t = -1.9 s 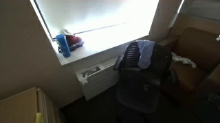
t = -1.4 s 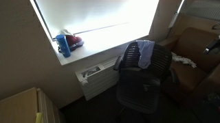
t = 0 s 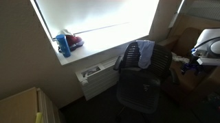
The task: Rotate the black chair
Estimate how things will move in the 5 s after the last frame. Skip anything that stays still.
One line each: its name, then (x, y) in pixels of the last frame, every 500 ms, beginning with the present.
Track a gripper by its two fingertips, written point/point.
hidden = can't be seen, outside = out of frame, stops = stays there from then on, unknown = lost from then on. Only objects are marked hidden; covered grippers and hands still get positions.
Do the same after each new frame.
black office chair: (142, 79) (142, 79) (142, 79) (142, 79) (145, 79) (150, 80) (158, 83) (158, 84) (153, 81) (146, 78) (146, 78)
light blue cloth: (145, 53) (145, 53) (145, 53) (145, 53) (146, 54) (148, 55) (155, 57) (151, 57) (145, 56) (141, 53) (141, 53)
gripper: (194, 74)/(183, 74) (189, 79)/(178, 78) (180, 78)/(170, 77) (179, 79)/(171, 78) (178, 78)/(172, 77) (186, 70)/(181, 70) (195, 68)/(190, 69) (190, 66)/(185, 67) (183, 63)/(177, 65) (178, 62)/(172, 64) (174, 55)/(170, 57)

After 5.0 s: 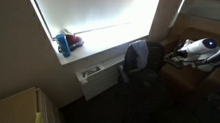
black office chair: (146, 78) (146, 78) (146, 78) (146, 78) (146, 78) (146, 78) (146, 78) (146, 78) (146, 78) (147, 78) (150, 77)
gripper: (174, 55)/(170, 57) (175, 48)/(172, 50) (174, 58)/(169, 61) (174, 66)/(168, 69) (174, 61)/(169, 64) (173, 63)/(166, 66) (172, 62)/(165, 65) (173, 62)/(166, 65) (175, 67)/(168, 70) (177, 69)/(169, 72) (179, 68)/(171, 70)

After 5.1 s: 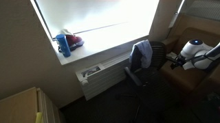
gripper: (180, 66)/(172, 69) (183, 53)/(175, 57) (176, 54)/(169, 58) (167, 57)/(161, 60) (167, 61)/(161, 65) (156, 72)/(153, 76) (153, 75)/(150, 80) (150, 78)/(146, 82) (149, 79)/(144, 83) (147, 82)/(142, 87) (144, 82)/(138, 86)

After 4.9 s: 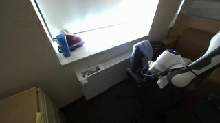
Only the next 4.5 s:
light blue cloth: (143, 53) (143, 53) (143, 53) (143, 53) (143, 53) (143, 53) (143, 53) (141, 54) (139, 57) (137, 58)
gripper: (144, 83)/(138, 87) (143, 82)/(138, 87) (145, 77)/(139, 82) (146, 81)/(139, 86) (146, 81)/(139, 86) (145, 82)/(140, 86) (144, 83)/(140, 86) (151, 81)/(149, 85) (164, 81)/(164, 86) (163, 78)/(163, 84)

